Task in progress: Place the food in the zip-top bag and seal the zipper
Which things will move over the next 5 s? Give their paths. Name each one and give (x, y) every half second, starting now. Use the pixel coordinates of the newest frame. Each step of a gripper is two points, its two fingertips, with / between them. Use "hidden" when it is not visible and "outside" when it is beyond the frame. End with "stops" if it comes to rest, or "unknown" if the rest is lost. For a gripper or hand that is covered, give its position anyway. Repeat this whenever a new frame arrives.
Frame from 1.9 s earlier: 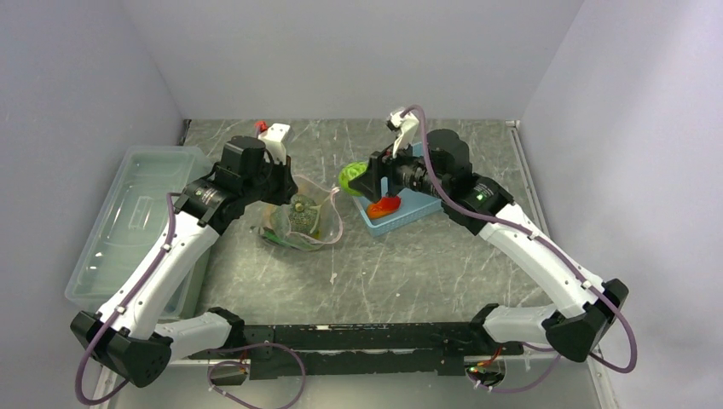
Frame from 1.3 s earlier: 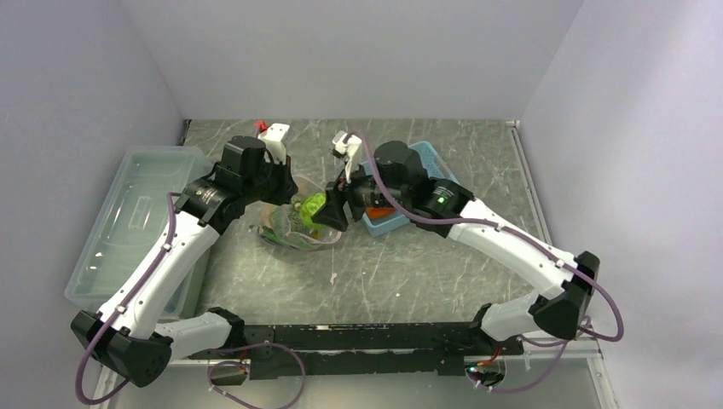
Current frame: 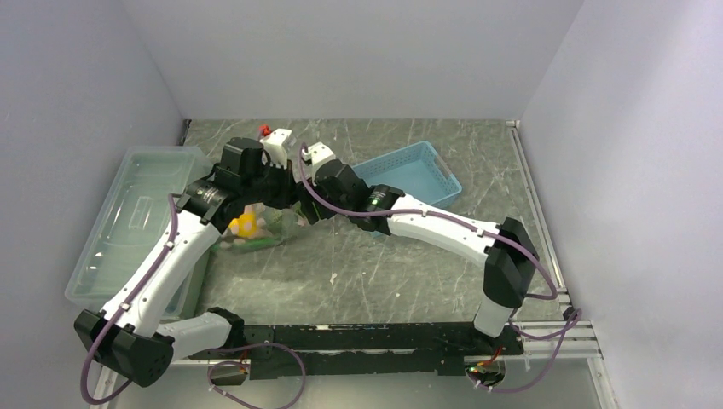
clear zip-top bag: (269, 217) (279, 248) (287, 243) (296, 239) (298, 236) (290, 243) (287, 248) (292, 247) (315, 239) (317, 236) (314, 232)
round green fruit: (307, 209) (311, 207) (317, 209) (321, 211) (323, 211) (322, 207) (321, 205) (324, 207) (335, 209) (341, 209) (340, 217)
yellow banana bunch: (246, 224) (265, 262) (268, 254) (275, 249) (277, 245) (272, 255) (272, 264) (276, 263) (303, 251) (301, 251) (295, 252)
netted green melon: (278, 215) (290, 235) (294, 232) (299, 230) (300, 228) (293, 230) (290, 232) (295, 232) (313, 228) (311, 222) (307, 221)
long green pepper: (258, 243) (292, 278) (287, 276) (291, 271) (291, 267) (296, 274) (301, 278) (305, 278) (317, 270) stops
robot's left gripper: (303, 196)/(303, 196) (305, 198)/(305, 198) (305, 197)/(305, 197) (309, 196)/(309, 196) (315, 197)/(315, 197) (318, 193)/(318, 193) (322, 189)/(322, 189) (323, 192)/(323, 192) (326, 198)/(326, 198) (317, 193)/(317, 193) (313, 193)/(313, 193)
robot's right gripper: (304, 207)/(324, 195) (309, 206)/(329, 194) (311, 209)/(331, 196) (313, 213)/(332, 199) (312, 203)/(333, 191) (310, 202)/(331, 191) (310, 202)/(331, 192) (311, 206)/(335, 194) (318, 207)/(346, 191) (328, 198)/(357, 182) (379, 161)/(408, 155)

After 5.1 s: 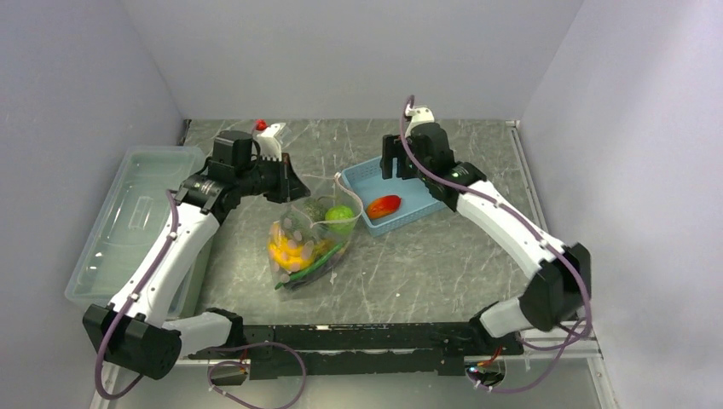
red-orange mango: (384, 206) (384, 206) (383, 207) (380, 208) (377, 208) (377, 208) (376, 208) (383, 195) (365, 187) (347, 180) (329, 187)
robot's right gripper: (381, 164)/(408, 160) (374, 186)/(397, 183) (373, 197)/(398, 195) (371, 201)/(394, 201) (368, 198)/(392, 199) (366, 200)/(390, 200) (368, 207)/(386, 205) (375, 189)/(392, 188) (369, 171)/(387, 168) (338, 185)/(352, 174) (321, 190)/(333, 176)

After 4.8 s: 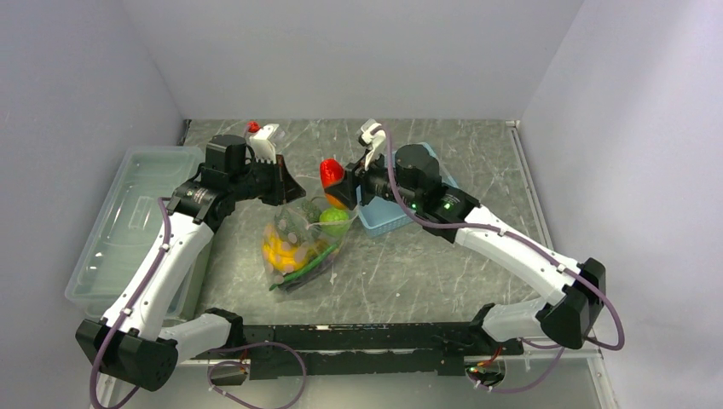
clear zip-top bag: (308, 230) (306, 233) (303, 234) (301, 233) (300, 233) (299, 232) (300, 232) (303, 234) (311, 247) (320, 261) (322, 266)
round green fruit: (333, 221) (333, 222) (332, 222) (330, 224) (329, 229) (328, 235) (328, 237) (330, 246) (332, 265) (335, 285) (336, 291)
red-orange mango: (334, 183) (322, 197) (316, 210) (314, 215) (315, 215) (316, 217) (318, 218) (323, 226) (329, 243) (335, 261) (336, 267)
yellow banana bunch: (287, 253) (286, 253) (284, 252) (281, 250) (279, 247) (277, 245) (278, 245) (282, 247) (297, 253) (313, 258) (315, 262)
netted green melon: (299, 221) (298, 223) (297, 225) (296, 226) (295, 226) (294, 226) (295, 227) (301, 230) (314, 241) (327, 253) (331, 256)
long green pepper: (306, 269) (303, 270) (299, 270) (294, 269) (291, 267) (287, 266) (287, 266) (289, 269) (294, 276) (300, 284) (303, 288)
robot's left gripper: (305, 192)/(305, 192) (305, 192)/(305, 192) (305, 192)/(305, 192) (305, 193)/(305, 193) (306, 195)/(306, 195) (307, 195)/(307, 195) (308, 196)/(308, 196) (312, 203)/(312, 203) (319, 215)/(319, 215) (325, 232)/(325, 232) (326, 237)/(326, 237)
robot's right gripper: (326, 188)/(340, 174) (316, 201)/(328, 187) (312, 217)/(323, 202) (307, 222)/(320, 212) (304, 220)/(321, 214) (306, 214)/(328, 205) (323, 208)/(345, 194) (353, 213)/(370, 188) (363, 245)/(369, 215) (358, 261)/(358, 238) (353, 255)/(353, 254)

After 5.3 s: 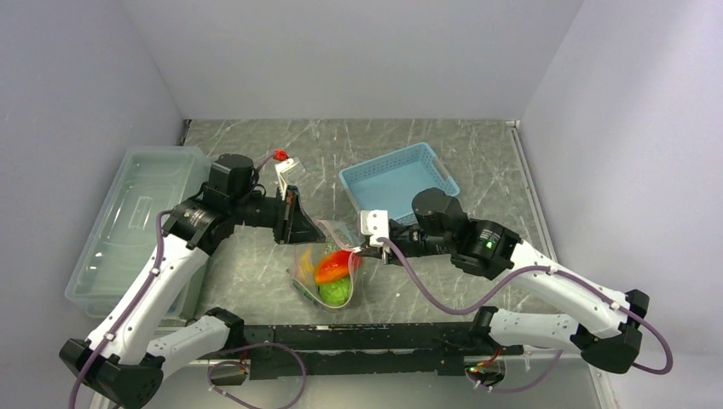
clear zip-top bag: (324, 266) (335, 268) (341, 272) (341, 272) (340, 270) (341, 269) (343, 267) (345, 264) (337, 270) (339, 276) (337, 276)
round green fruit: (334, 290) (336, 294) (333, 296) (326, 294) (321, 289) (321, 287) (322, 283) (321, 277) (315, 283) stops
red-orange mango: (337, 267) (337, 267) (335, 268) (328, 266) (324, 261) (324, 260) (323, 254) (320, 249) (314, 256) stops
yellow banana bunch: (315, 263) (353, 271) (373, 276) (377, 277) (376, 276) (376, 276) (378, 271) (380, 268) (369, 278) (371, 288) (369, 285)
netted green melon: (333, 256) (347, 262) (357, 269) (361, 271) (359, 268) (360, 267) (361, 263) (361, 260) (354, 269) (358, 276) (357, 275)
robot's left gripper: (325, 238)/(325, 238) (315, 229)/(321, 238) (312, 201)/(321, 222) (329, 202)/(329, 230) (342, 221)/(339, 248) (344, 229)/(344, 253) (340, 232)/(342, 251) (337, 242)/(337, 242) (335, 247)/(335, 247) stops
robot's right gripper: (357, 251)/(357, 251) (359, 243)/(359, 242) (357, 244)/(357, 244) (351, 243)/(351, 243) (346, 237)/(346, 237) (347, 236)/(347, 235) (348, 232)/(348, 231) (348, 231)/(349, 231) (356, 245)/(365, 221) (350, 251)/(355, 224) (343, 247)/(344, 234)

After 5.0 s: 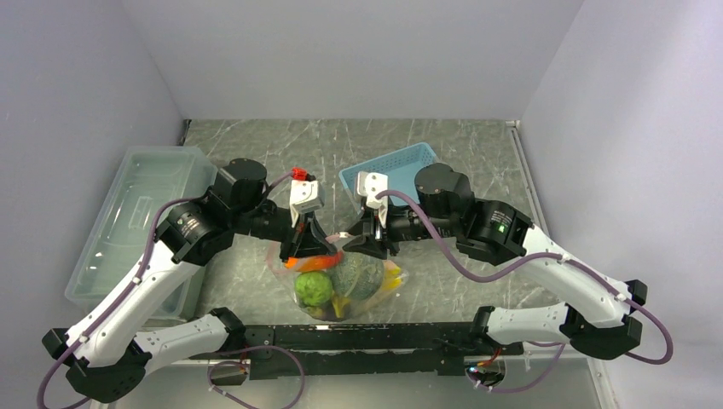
clear zip-top bag: (337, 276) (338, 276) (339, 277) (340, 278) (340, 277) (341, 277) (347, 274) (358, 267) (372, 261) (378, 252) (385, 240)
round green fruit: (313, 288) (314, 289) (318, 291) (320, 291) (320, 290) (320, 289) (323, 285) (330, 275) (340, 271) (351, 266) (366, 257)
red-orange mango: (313, 260) (314, 261) (316, 262) (317, 263) (317, 262) (319, 261) (323, 257) (332, 248) (342, 243) (350, 238) (364, 228)
yellow banana bunch: (369, 285) (371, 285) (374, 283) (376, 282) (376, 282) (377, 282) (380, 282) (388, 278) (398, 273) (403, 260) (411, 250)
netted green melon: (357, 275) (358, 275) (361, 277) (363, 278) (364, 277) (364, 277) (368, 275) (375, 268) (385, 263) (394, 252) (405, 240)
robot's left gripper: (336, 252)/(336, 252) (336, 253)/(336, 253) (339, 235)/(339, 257) (344, 227)/(342, 251) (347, 231)/(346, 247) (349, 238)/(348, 241) (349, 237)/(349, 240) (347, 237)/(346, 240) (341, 235)/(341, 238) (333, 236)/(333, 238) (327, 236)/(328, 239)
robot's right gripper: (343, 247)/(344, 234) (342, 243)/(342, 243) (345, 248)/(345, 248) (344, 250)/(344, 250) (344, 248)/(344, 248) (345, 247)/(345, 247) (347, 243)/(347, 243) (361, 233)/(361, 233) (376, 221)/(376, 221) (388, 210)/(388, 210) (407, 194)/(407, 194)

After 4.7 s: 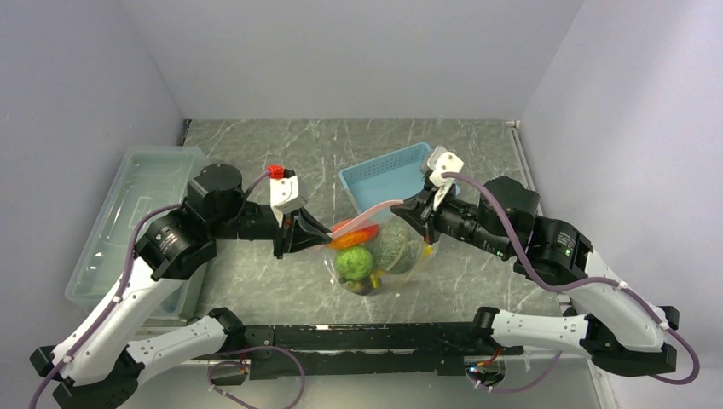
clear zip-top bag: (380, 247) (387, 236) (389, 232) (393, 233) (397, 222) (395, 233) (386, 246) (372, 258) (364, 255) (358, 256) (351, 254)
round green fruit: (355, 263) (372, 253) (375, 249) (378, 248) (377, 226) (372, 233) (362, 249) (347, 263) (336, 260) (331, 261) (325, 258)
red-orange mango: (352, 235) (370, 225) (376, 220) (380, 219) (389, 203) (385, 209) (373, 223) (357, 236) (345, 233) (342, 237) (338, 236)
yellow banana bunch: (404, 254) (414, 247) (418, 244) (423, 246) (423, 249) (423, 262) (417, 270) (404, 276) (395, 273) (388, 271) (379, 268)
netted green melon: (396, 246) (410, 237) (414, 235) (419, 237) (419, 237) (416, 247) (409, 256) (394, 266) (383, 264) (379, 264) (371, 261)
long green pepper: hidden hidden hidden hidden (363, 224) (360, 243) (350, 261) (336, 277) hidden (320, 278) (315, 272)
robot's left gripper: (331, 236)/(331, 238) (325, 238)/(325, 241) (319, 239)/(320, 242) (318, 239)/(319, 242) (308, 207)/(321, 236) (313, 189)/(331, 226) (328, 180)/(342, 220) (345, 196)/(348, 239) (345, 211)/(345, 251) (343, 231)/(343, 238) (343, 228)/(343, 228)
robot's right gripper: (394, 204)/(394, 204) (416, 189)/(416, 189) (426, 182)/(426, 182) (427, 186)/(427, 186) (423, 189)/(423, 189) (419, 196)/(419, 196) (405, 211)/(405, 211) (387, 224)/(387, 224) (372, 219)/(372, 219) stops

